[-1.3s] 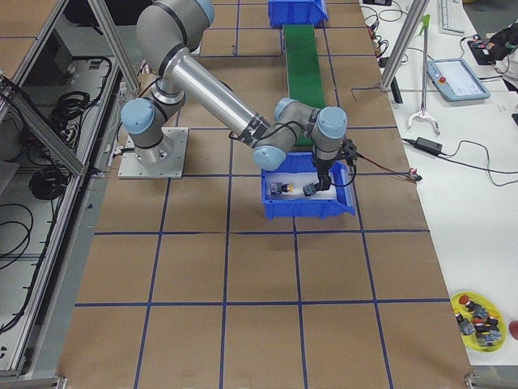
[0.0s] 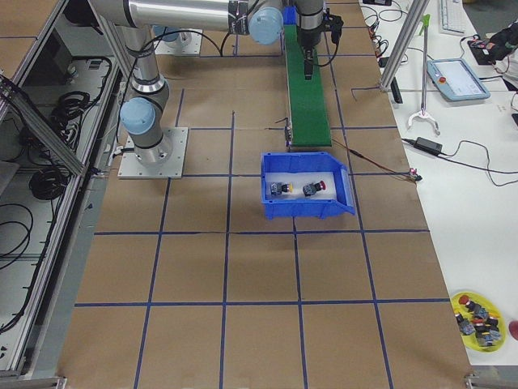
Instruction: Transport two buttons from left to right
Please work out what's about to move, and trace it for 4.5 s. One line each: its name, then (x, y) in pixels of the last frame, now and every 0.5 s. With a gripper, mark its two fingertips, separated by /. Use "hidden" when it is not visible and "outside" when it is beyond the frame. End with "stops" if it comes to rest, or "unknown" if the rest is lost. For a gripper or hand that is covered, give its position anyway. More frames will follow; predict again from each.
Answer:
robot's right gripper: (308, 60)/(308, 78) (292, 45)/(292, 63) (280, 46)/(280, 63) (278, 50)/(277, 66) stops

